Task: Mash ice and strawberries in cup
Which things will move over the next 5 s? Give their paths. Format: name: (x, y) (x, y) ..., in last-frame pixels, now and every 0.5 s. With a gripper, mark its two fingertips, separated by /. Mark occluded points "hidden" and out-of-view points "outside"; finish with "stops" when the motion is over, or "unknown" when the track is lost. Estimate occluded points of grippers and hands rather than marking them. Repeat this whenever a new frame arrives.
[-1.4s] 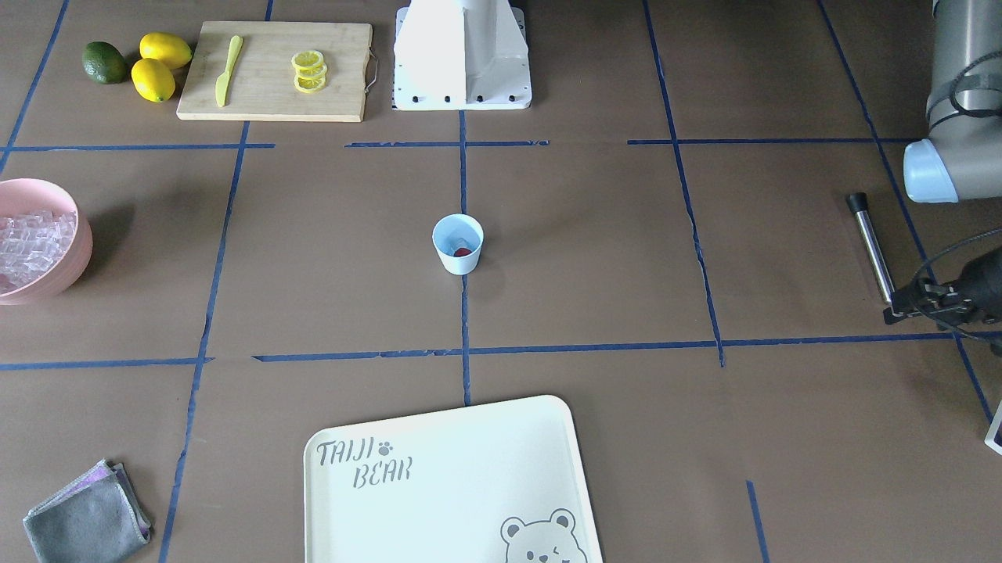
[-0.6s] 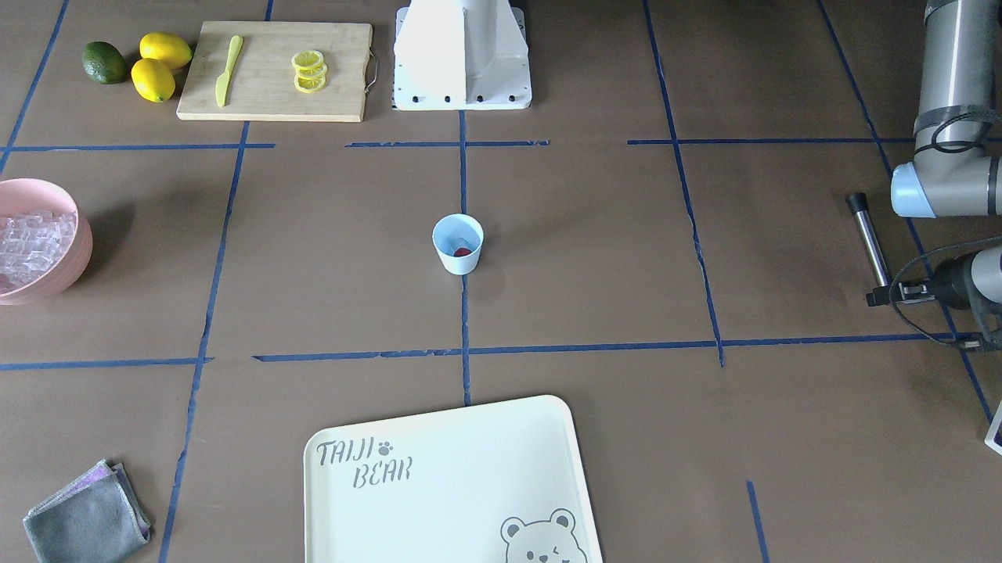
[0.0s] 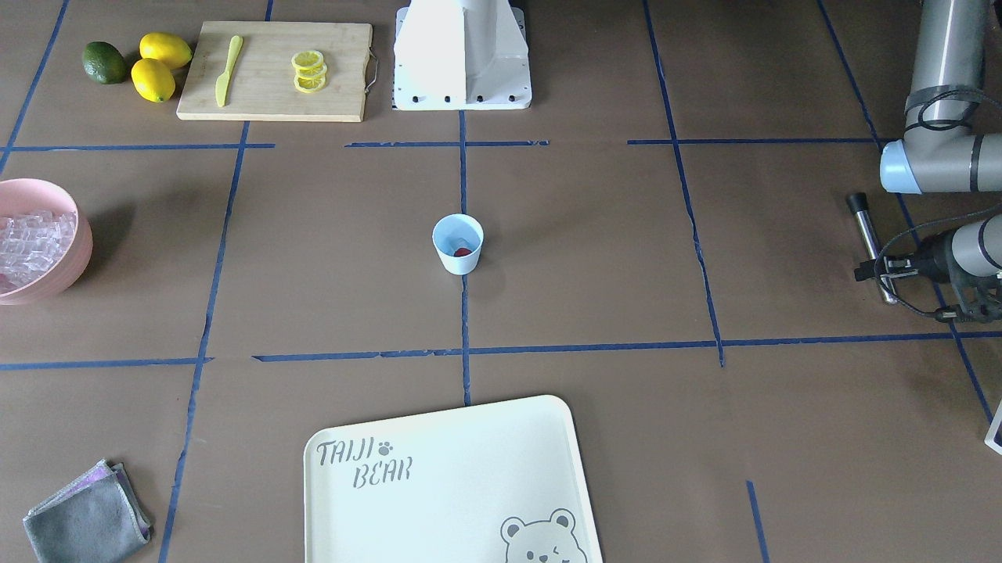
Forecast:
steel muddler with black tip: (871, 247) (853, 247) (836, 247) (756, 241) (636, 226) (555, 209) (474, 192) (442, 182) stops
robot's left gripper: (899, 277)/(859, 280) (883, 278)/(862, 279) (871, 281)/(856, 280) (781, 276)/(765, 272) (620, 257)/(603, 247) (482, 238)/(468, 223) (435, 185)/(422, 170) (432, 173)/(419, 159) (436, 184)/(424, 170) (442, 202)/(430, 189) (434, 172)/(422, 158)

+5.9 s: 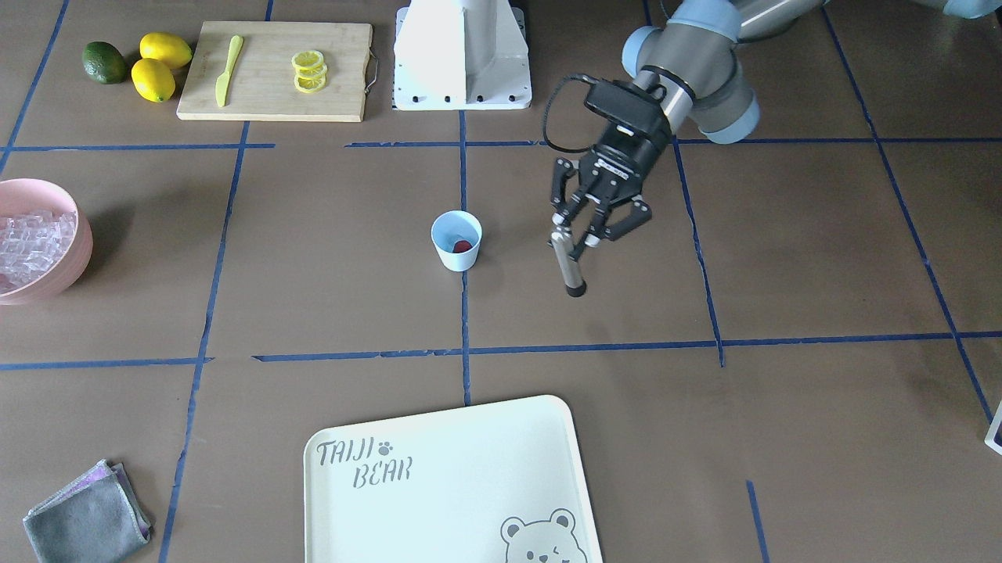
steel muddler with black tip: (568, 263) (760, 285) (868, 258) (888, 219) (873, 212) (858, 223) (853, 227) stops
robot's left gripper: (567, 263)/(549, 252) (776, 327)/(754, 319) (901, 285)/(882, 283) (918, 242)/(900, 244) (888, 240)/(870, 242) (878, 247)/(858, 249) (907, 238)/(848, 241) (1000, 185)/(939, 182) outside/(950, 167) outside/(947, 155) outside/(972, 161)

